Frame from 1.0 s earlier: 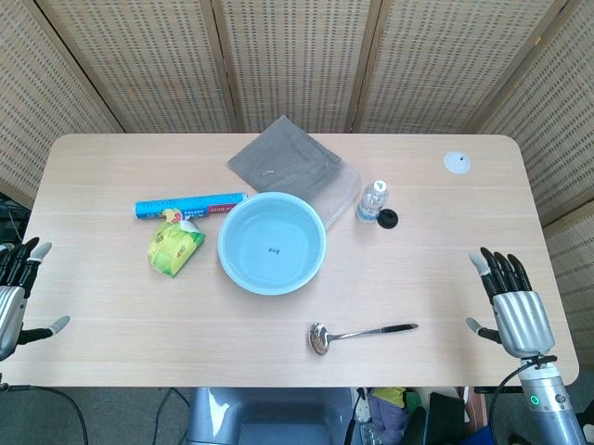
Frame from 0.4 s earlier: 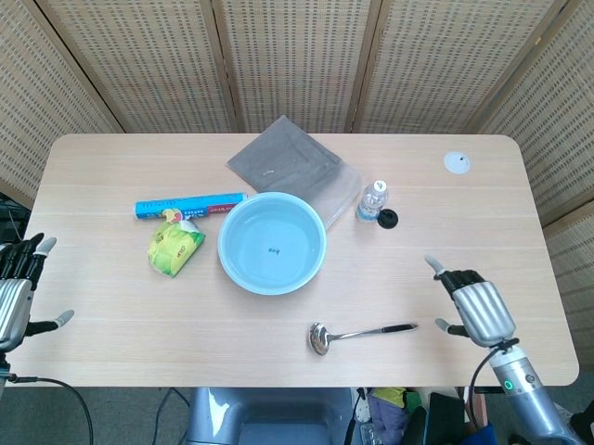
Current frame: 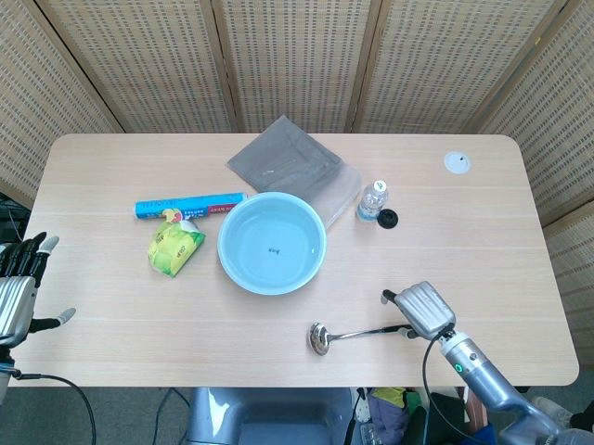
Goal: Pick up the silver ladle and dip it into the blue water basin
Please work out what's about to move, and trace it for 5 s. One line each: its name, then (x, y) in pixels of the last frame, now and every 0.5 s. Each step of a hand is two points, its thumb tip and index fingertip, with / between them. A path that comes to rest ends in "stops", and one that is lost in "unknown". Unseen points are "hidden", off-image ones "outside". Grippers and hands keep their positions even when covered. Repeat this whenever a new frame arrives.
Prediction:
silver ladle with black handle: (361, 335) (361, 335) (361, 335) (361, 335) (361, 336) (362, 340) (364, 335) (376, 322) (394, 314) (397, 284) (358, 253)
right robot hand: (401, 331)/(383, 301) (394, 337)/(376, 310) (394, 337)/(381, 318) (395, 337)/(383, 322) (397, 336)/(387, 323) (397, 335)/(389, 323) (402, 331)/(396, 321) (416, 324)/(412, 314) (439, 315)/(435, 306) (445, 284)/(441, 275) (406, 250)/(401, 241)

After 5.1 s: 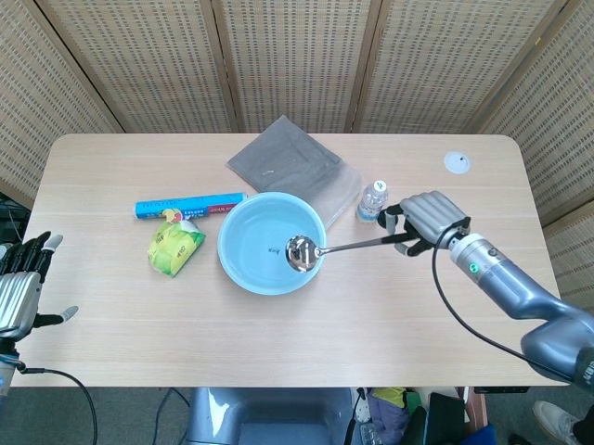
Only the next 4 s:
silver ladle with black handle: (349, 248) (333, 220) (314, 214) (312, 220) (316, 230) (312, 251) (312, 254) (312, 240) (315, 236)
right robot hand: (396, 244)/(392, 235) (368, 220)/(362, 211) (345, 214)/(340, 206) (338, 216)/(334, 207) (342, 222)/(338, 213) (345, 243)/(340, 234) (342, 248)/(338, 238) (344, 239)/(340, 229) (347, 235)/(343, 226)

